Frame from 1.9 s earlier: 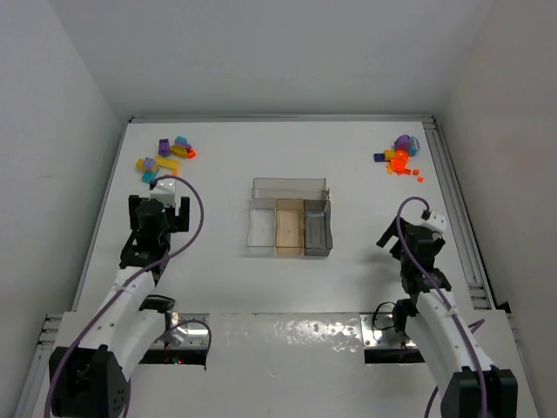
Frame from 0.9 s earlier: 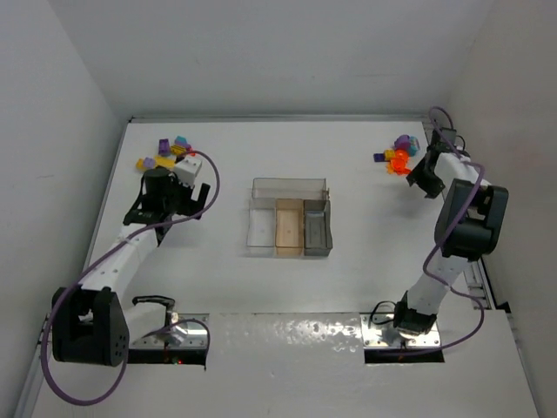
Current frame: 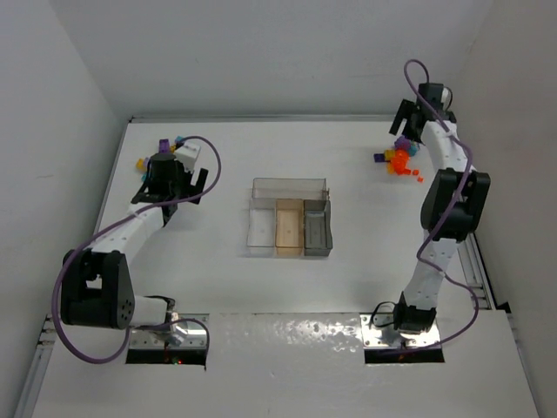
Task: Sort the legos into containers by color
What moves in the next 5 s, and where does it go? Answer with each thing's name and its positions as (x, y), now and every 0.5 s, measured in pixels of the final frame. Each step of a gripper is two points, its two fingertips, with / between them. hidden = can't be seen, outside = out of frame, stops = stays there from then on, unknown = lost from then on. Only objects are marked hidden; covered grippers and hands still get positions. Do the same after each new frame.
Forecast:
robot's right gripper: (397, 134)/(423, 143) (409, 109)/(444, 113) (423, 131)/(458, 134) (430, 142)/(463, 148) (408, 156)/(432, 164) (418, 167)/(431, 175) (414, 179)/(424, 186) (418, 178)/(426, 184) (417, 176)/(424, 181) stops

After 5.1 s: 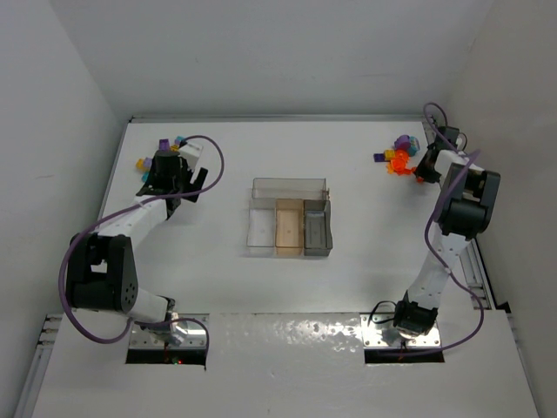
small orange lego: (419, 179) (419, 185) (377, 194) (333, 204) (319, 223) (313, 228) stops
robot's left gripper: (161, 176)/(191, 187) (161, 173)/(191, 185) (161, 177)/(191, 188) (156, 186)/(188, 195) (156, 197)/(189, 204) (154, 198)/(188, 205) (155, 199)/(188, 206) (155, 185)/(187, 193) (157, 167)/(189, 174) stops
robot's right gripper: (419, 177)/(423, 180) (420, 183)/(422, 183) (415, 171)/(416, 172) (331, 186)/(333, 185) (314, 219)/(317, 218) (312, 221)/(320, 219) (369, 145)/(383, 149) (404, 156)/(414, 165) (414, 153)/(422, 162) (412, 166)/(419, 174) (414, 166)/(418, 171)

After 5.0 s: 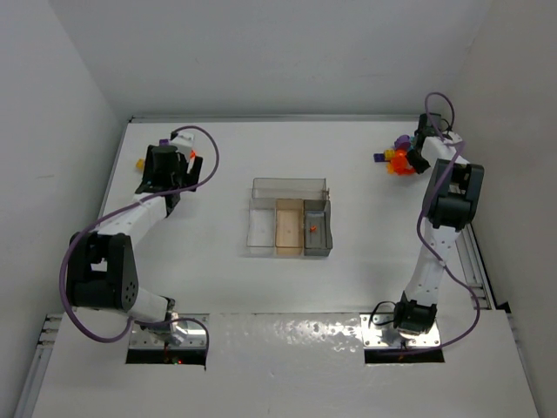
small orange lego: (414, 170) (414, 170) (413, 170) hidden hidden hidden hidden (323, 226) stops
robot's left gripper: (156, 169)/(188, 176) (156, 174)/(188, 182) (156, 175)/(188, 182) (156, 179)/(188, 188) (154, 202)/(186, 208) (153, 198)/(186, 204) (153, 198)/(186, 203) (155, 200)/(186, 206) (154, 194)/(185, 201) (153, 192)/(184, 199) (152, 189)/(183, 197)
robot's right gripper: (413, 166)/(418, 171) (414, 166)/(417, 170) (415, 168)/(415, 169) (413, 155)/(413, 155) (329, 188)/(330, 187) (311, 218)/(322, 214) (331, 169)/(343, 168) (391, 177)/(401, 181) (403, 177)/(412, 181) (403, 174)/(412, 177) (404, 168)/(411, 172)

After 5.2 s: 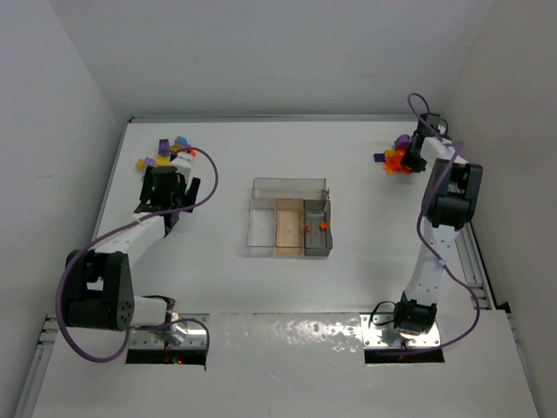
oblong orange lego: (406, 170) (415, 178) hidden hidden (314, 226) stops
robot's right gripper: (406, 169)/(410, 171) (413, 175)/(418, 177) (325, 198)/(330, 196) (311, 221)/(319, 217) (319, 204)/(326, 201) (391, 176)/(398, 178) (396, 174)/(405, 175) (396, 168)/(403, 169) (395, 171)/(401, 171) (399, 174)/(400, 174) (366, 177)/(367, 177)

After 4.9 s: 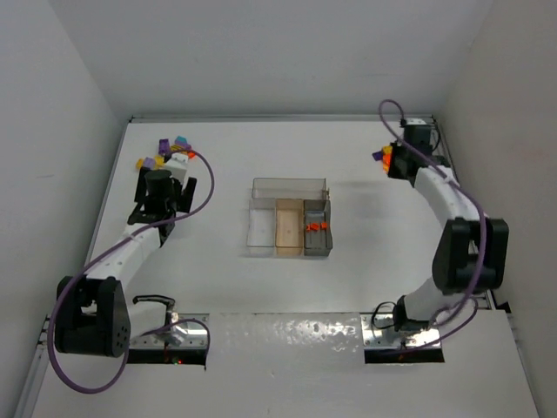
robot's left gripper: (147, 188)/(180, 195) (149, 189)/(182, 195) (147, 188)/(181, 194) (158, 166)/(188, 171) (167, 173)/(187, 175) (172, 169)/(187, 170) (174, 171)/(186, 171) (171, 167)/(186, 167) (168, 165)/(179, 166) (170, 170)/(180, 170) (172, 172)/(179, 172)
robot's right gripper: (392, 172)/(393, 172) (322, 223)/(322, 223) (312, 222)/(324, 217) (313, 197)/(325, 192) (317, 203)/(329, 198) (317, 205)/(329, 200) (318, 204)/(330, 200) (319, 203)/(331, 198) stops

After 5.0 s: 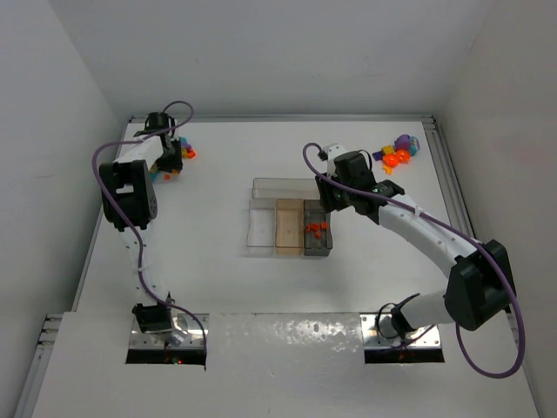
small yellow-orange lego: (174, 171) (174, 172) (174, 172) hidden hidden (261, 224) stops
robot's left gripper: (172, 172)/(179, 171) (173, 173)/(177, 172) (171, 172)/(176, 172) (185, 165)/(190, 165) (249, 197)/(252, 200) (258, 211)/(266, 221) (237, 171)/(245, 177) (159, 172)/(178, 173) (161, 177)/(173, 177) stops
robot's right gripper: (322, 202)/(334, 196) (323, 201)/(335, 196) (325, 201)/(337, 196) (326, 195)/(338, 189) (327, 191)/(339, 186) (331, 196)/(343, 192) (331, 197)/(344, 192) (328, 200)/(340, 195) (326, 196)/(337, 191) stops

